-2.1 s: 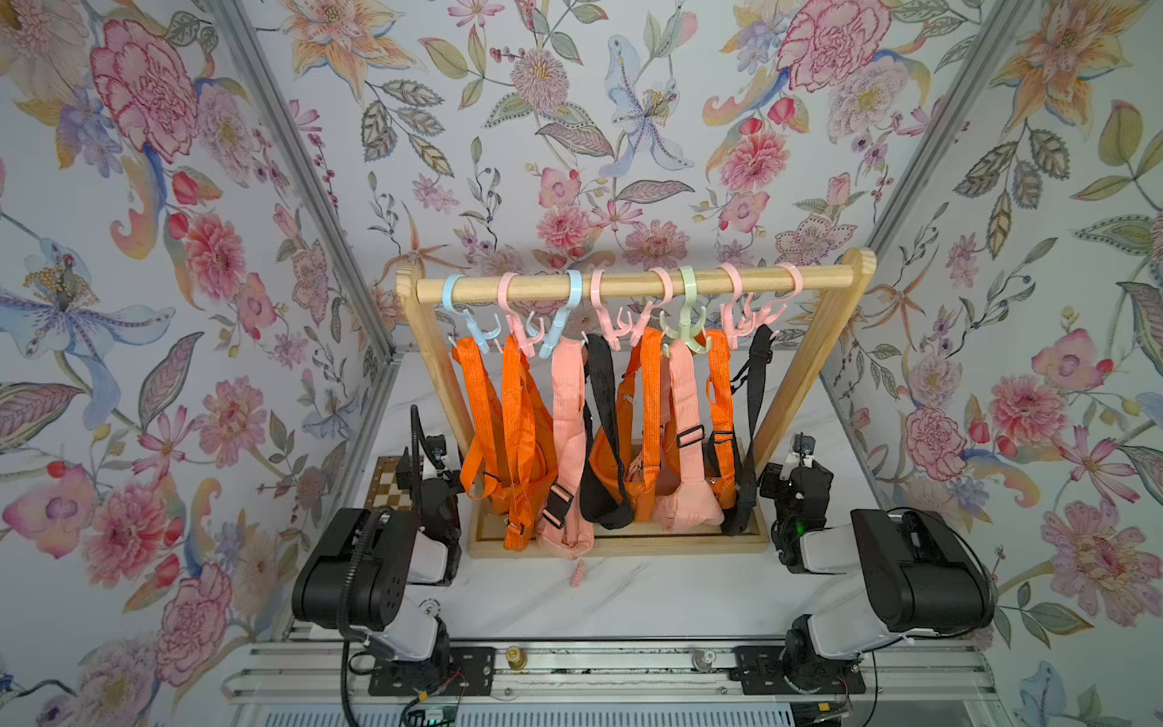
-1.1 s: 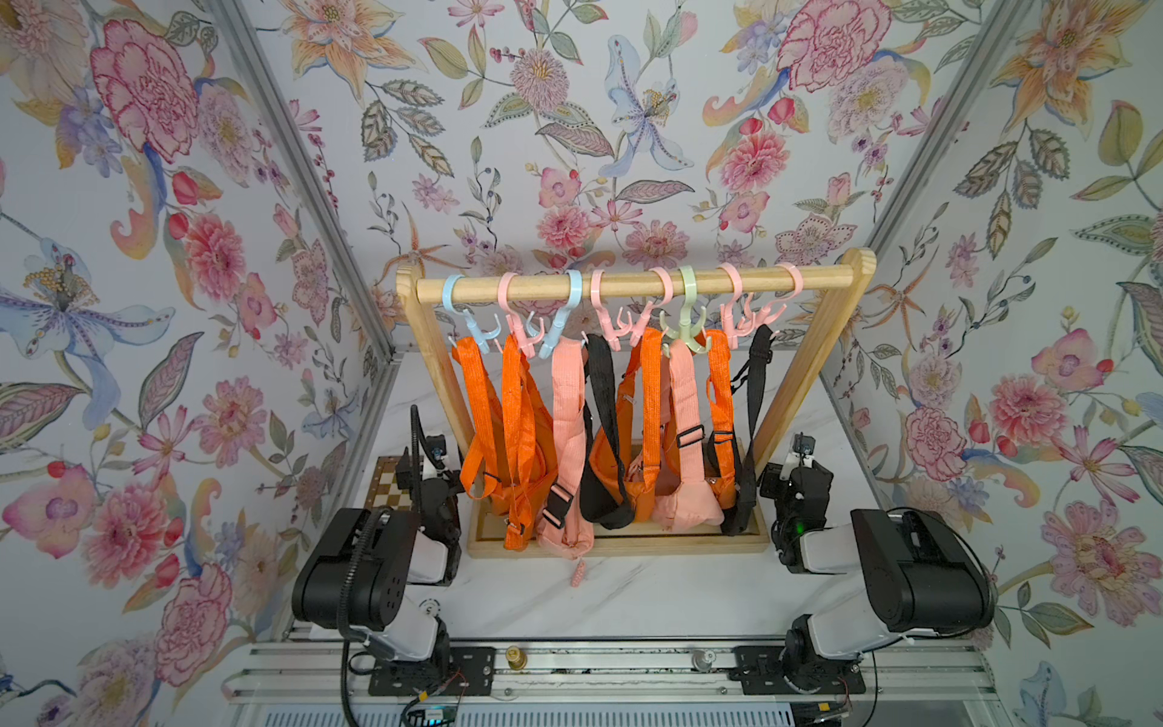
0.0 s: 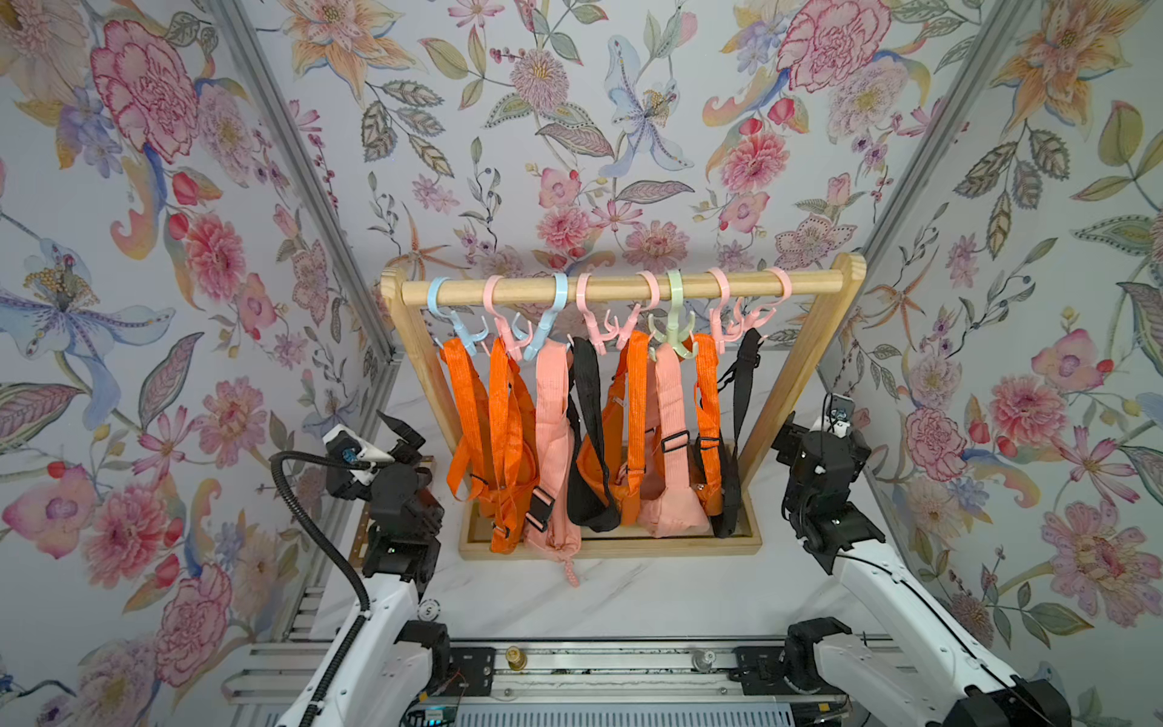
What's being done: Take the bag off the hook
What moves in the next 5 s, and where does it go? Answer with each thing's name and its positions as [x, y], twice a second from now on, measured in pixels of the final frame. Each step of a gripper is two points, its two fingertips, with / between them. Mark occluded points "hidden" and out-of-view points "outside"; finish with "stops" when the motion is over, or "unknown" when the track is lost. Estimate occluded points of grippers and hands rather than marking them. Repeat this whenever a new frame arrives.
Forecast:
wooden hanging rack: [618, 403] [618, 403] [618, 403] [619, 402] [622, 396] [626, 390] [625, 387] [622, 387] [621, 381] [617, 362] [614, 336]
black sling bag: [736, 440] [736, 440] [736, 440] [736, 439] [738, 435] [743, 426] [742, 423] [738, 425] [735, 418] [726, 400] [718, 371]
orange sling bag: [707, 429] [708, 429] [708, 429] [709, 428] [712, 423] [715, 414] [714, 412] [710, 414] [708, 408] [702, 389] [695, 362]
pink sling bag: [674, 462] [675, 462] [676, 462] [676, 461] [678, 455] [683, 447] [682, 444] [678, 445] [675, 439] [670, 419] [665, 389]
robot's left gripper: [333, 453]/[380, 413] [329, 429]/[384, 394] [354, 416]/[405, 396] [369, 397]/[424, 384] [383, 382]/[435, 373] [390, 386]/[445, 378] [411, 399]/[472, 399] [441, 381]/[473, 383] [447, 358]/[470, 358] [452, 339]/[473, 339] [458, 317]/[477, 315]
robot's right gripper: [793, 415]/[848, 433] [838, 417]/[895, 445] [849, 417]/[884, 430] [790, 405]/[827, 404] [770, 397]/[791, 395] [779, 379]/[789, 379] [775, 379]/[784, 379] [776, 382]/[785, 381] [772, 374]/[781, 374] [764, 358]/[773, 357] [753, 328]/[762, 328]

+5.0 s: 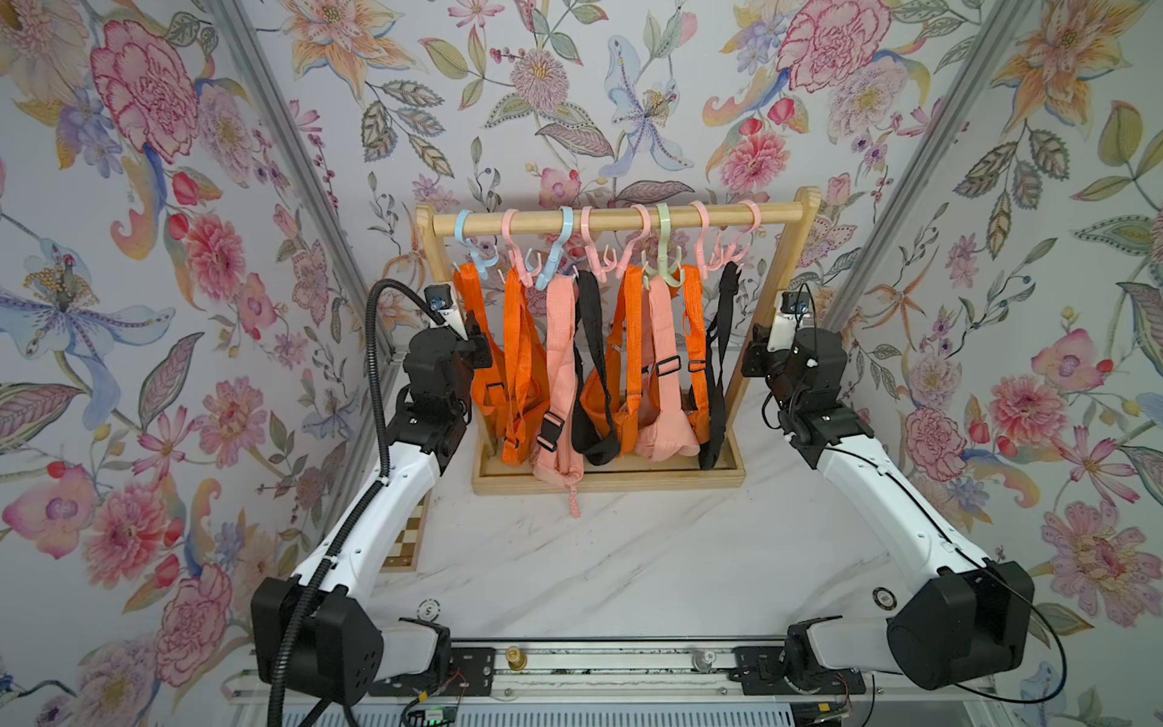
wooden hanging rack: [614, 334] [622, 305] [625, 294] stops
black sling bag: [718, 369] [714, 338] [716, 327] [717, 327] [718, 327] [718, 327] [718, 327] [718, 321] [728, 317] [742, 328] [748, 366]
orange sling bag: [694, 360] [694, 327] [696, 318] stops
pink sling bag: [665, 387] [665, 356] [667, 343] stops
robot's left gripper: [458, 315]/[478, 314] [472, 284]/[492, 283] [480, 268]/[520, 268] [475, 283]/[527, 284] [459, 279]/[516, 278] [569, 304]/[620, 315] [659, 314]/[704, 328] [675, 312]/[712, 322] [678, 313]/[704, 320] [670, 314]/[712, 324] [656, 310]/[700, 329]
robot's right gripper: [753, 327]/[761, 327] [749, 298]/[757, 298] [746, 285]/[757, 285] [734, 286]/[769, 285] [738, 278]/[754, 275] [721, 279]/[747, 275] [722, 272]/[727, 271] [732, 247]/[733, 247] [749, 216]/[750, 216] [782, 205]/[783, 205] [786, 244]/[787, 244]

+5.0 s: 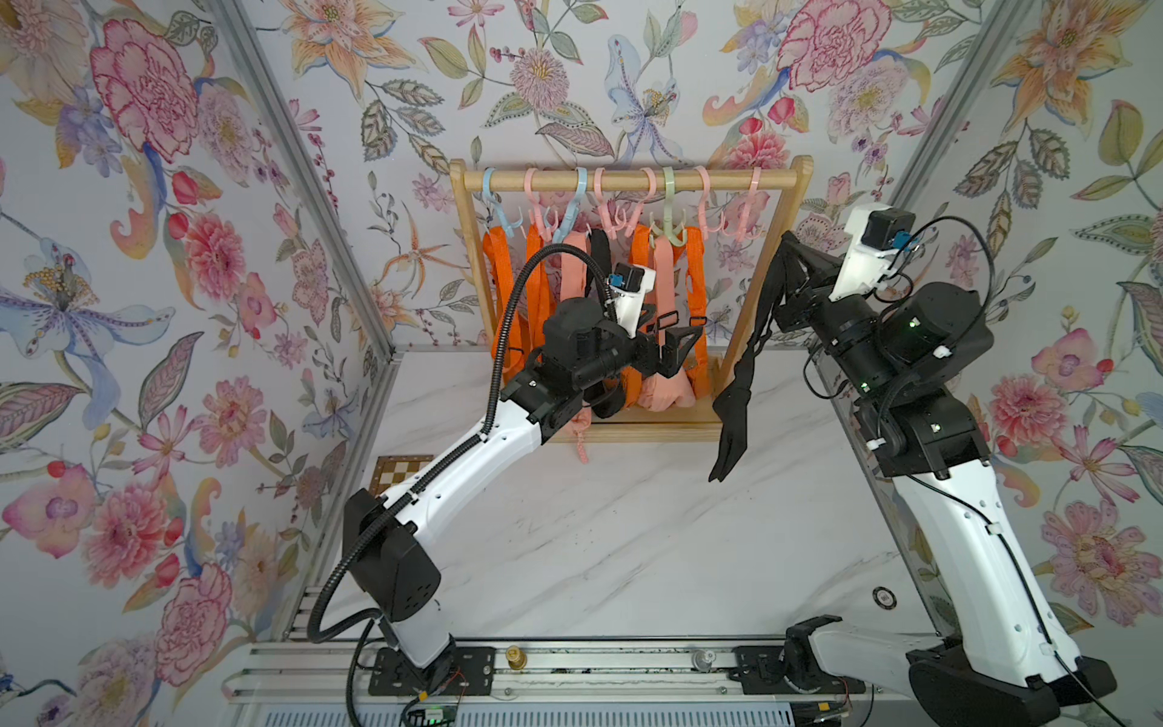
black sling bag: [749, 369] [701, 436] [741, 456] [772, 508] [781, 535] [774, 539] stops
robot's left gripper: [656, 309]/[700, 330] [664, 375]/[698, 406] [728, 385]/[733, 391] [774, 439]/[779, 442] [735, 457]/[740, 458] [684, 476]/[713, 481] [670, 444]/[704, 449] [650, 395]/[689, 405] [663, 318]/[696, 326] [665, 304]/[692, 309] [615, 296]/[639, 298]
robot's right gripper: [783, 245]/[784, 245] [726, 296]/[727, 296] [800, 325]/[801, 325] [827, 333]/[828, 333] [789, 381]/[789, 381] [765, 400]/[766, 400] [742, 425]/[743, 425] [730, 439]/[764, 453] [725, 320]/[741, 321] [688, 274]/[711, 272] [704, 258]/[707, 258]

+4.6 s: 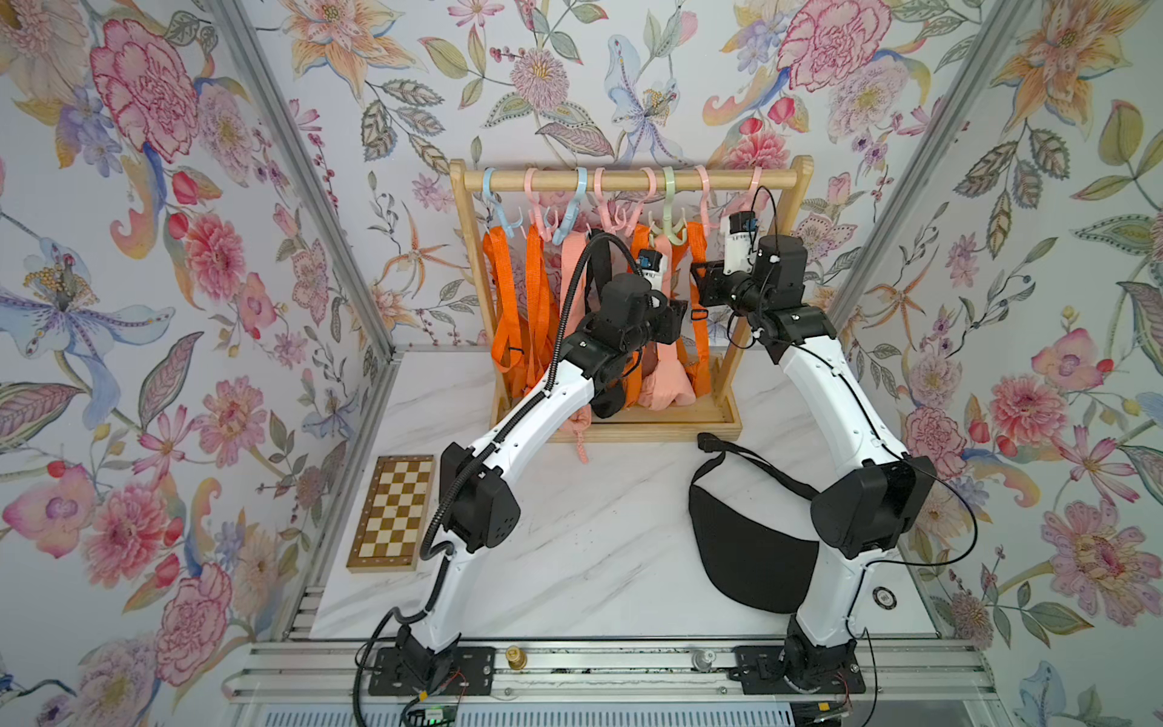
orange sling bag: [698, 314] [687, 313] [715, 331] [703, 300] [692, 340] [691, 360] [684, 364] [683, 411] [672, 434] [694, 440] [685, 428]
pink sling bag: [665, 342] [647, 334] [643, 333] [644, 335] [646, 339] [649, 340] [651, 340] stops
robot's left gripper: [656, 299]/[683, 304] [603, 292]/[627, 293] [592, 292]/[616, 293] [593, 305]/[617, 307] [591, 305]/[629, 306] [583, 311]/[631, 319] [612, 314]/[657, 335] [658, 288]/[661, 289] [686, 344]/[687, 344] [712, 324]/[714, 325] [715, 320]/[716, 321]
robot's right gripper: [692, 266]/[700, 265] [712, 254]/[716, 254] [752, 221]/[754, 221] [730, 178]/[733, 177] [709, 211]/[712, 211] [720, 249]/[722, 248] [707, 259]/[707, 258] [718, 275]/[718, 275] [807, 314]/[808, 315] [725, 407]/[764, 408] [725, 446]/[768, 453]

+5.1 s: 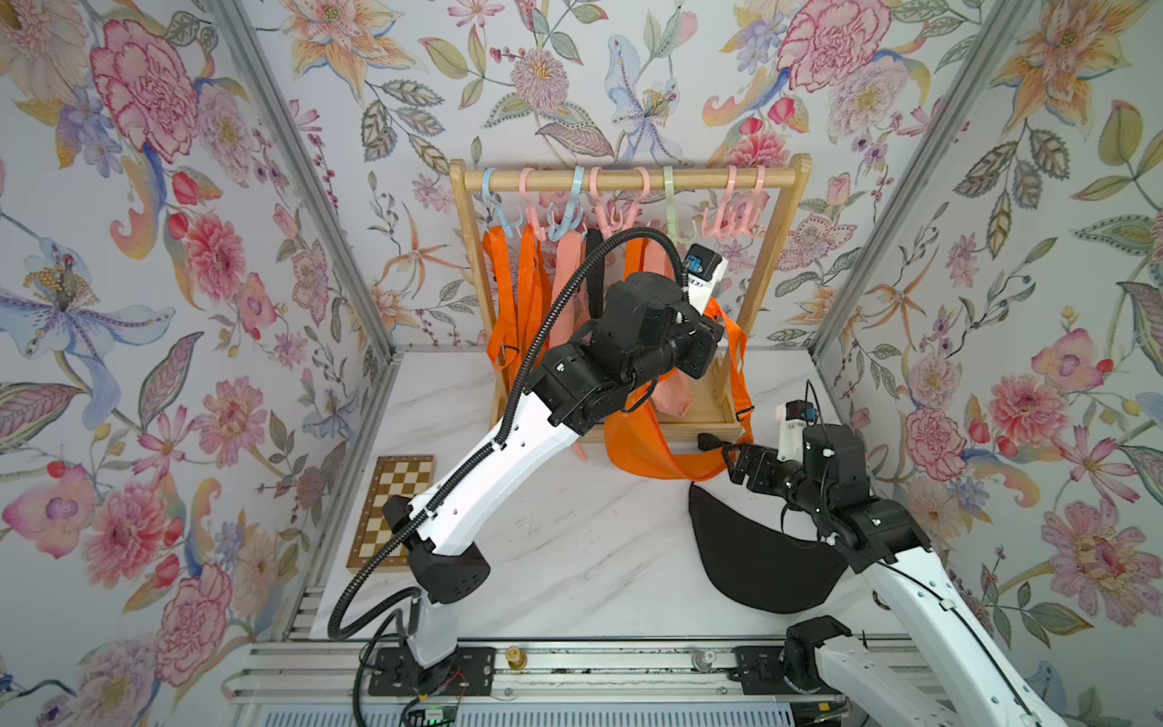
orange sling bag: [676, 423] [684, 422] [736, 446] [752, 494] [754, 499] [749, 490] stops
robot's left gripper: [715, 316]/[716, 317] [706, 308]/[708, 309] [721, 359]/[722, 359] [752, 419]/[753, 419] [768, 409]/[770, 410] [730, 402]/[765, 412] [723, 396]/[762, 408] [682, 316]/[733, 333] [604, 305]/[639, 310] [622, 306]/[638, 308] [623, 304]/[628, 304]
robot's right gripper: [724, 450]/[762, 457] [737, 427]/[738, 428] [815, 438]/[818, 440] [840, 499]/[843, 501] [832, 493]/[834, 495] [818, 484]/[820, 487] [816, 444]/[840, 470] [789, 343]/[821, 354] [681, 319]/[702, 313] [644, 283]/[665, 276] [649, 253]/[650, 252]

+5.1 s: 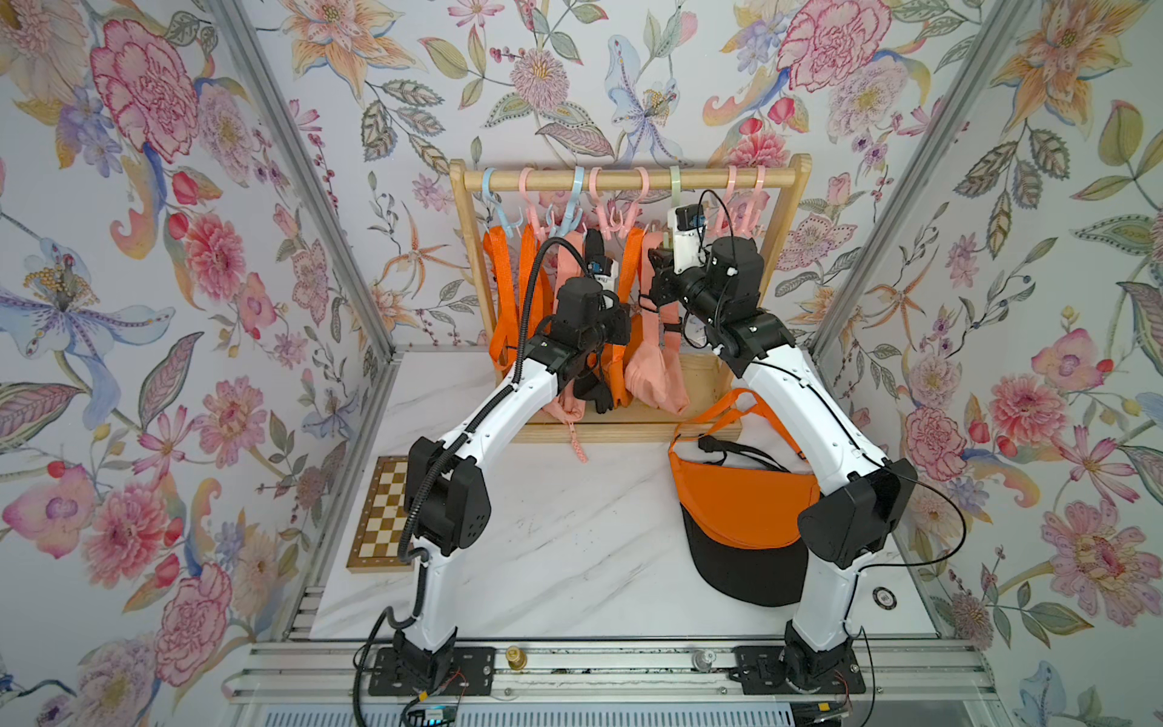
pink sling bag: [654, 340] [665, 300] [651, 317] [643, 327] [645, 320] [640, 331] [572, 463] [609, 467] [637, 466] [632, 430] [629, 458]
robot's left gripper: [623, 307]/[627, 307] [618, 318]/[622, 319] [608, 311]/[618, 312] [601, 307]/[607, 307] [594, 319]/[612, 320] [546, 303]/[598, 307] [502, 332]/[559, 343] [543, 390]/[591, 415] [597, 408]/[641, 449] [577, 393]/[627, 432] [597, 381]/[642, 414]
robot's right gripper: [649, 251]/[650, 251] [677, 177]/[678, 177] [646, 221]/[646, 221] [679, 179]/[680, 179] [652, 179]/[652, 179] [639, 200]/[640, 199] [587, 297]/[587, 296] [608, 343]/[609, 342] [621, 335]/[621, 334] stops

